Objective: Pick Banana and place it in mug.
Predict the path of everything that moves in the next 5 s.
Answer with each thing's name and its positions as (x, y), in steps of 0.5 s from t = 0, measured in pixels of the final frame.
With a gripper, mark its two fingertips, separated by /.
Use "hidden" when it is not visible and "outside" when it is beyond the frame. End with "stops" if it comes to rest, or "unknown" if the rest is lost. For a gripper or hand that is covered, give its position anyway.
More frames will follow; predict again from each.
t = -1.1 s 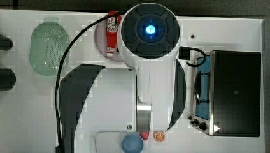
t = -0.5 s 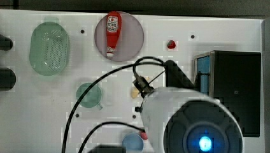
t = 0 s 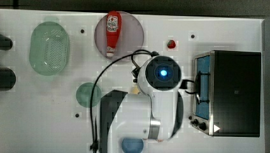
peeled yellow banana: (140, 88) hidden hidden hidden hidden (139, 77) (115, 80) (94, 91) hidden hidden hidden
gripper: (155, 97)/(140, 79) (148, 108)/(135, 96) (147, 98)/(133, 89) (142, 94)/(135, 89) (146, 95)/(139, 90) (148, 90)/(138, 84) (111, 95)/(102, 90) (76, 107)/(69, 102) (80, 107)/(73, 101) (88, 107)/(75, 93) (93, 107)/(80, 92)

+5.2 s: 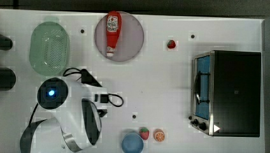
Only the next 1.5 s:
gripper: (101, 108)/(87, 92) (133, 95)/(117, 71) (175, 107)/(160, 80) (175, 116)/(160, 91)

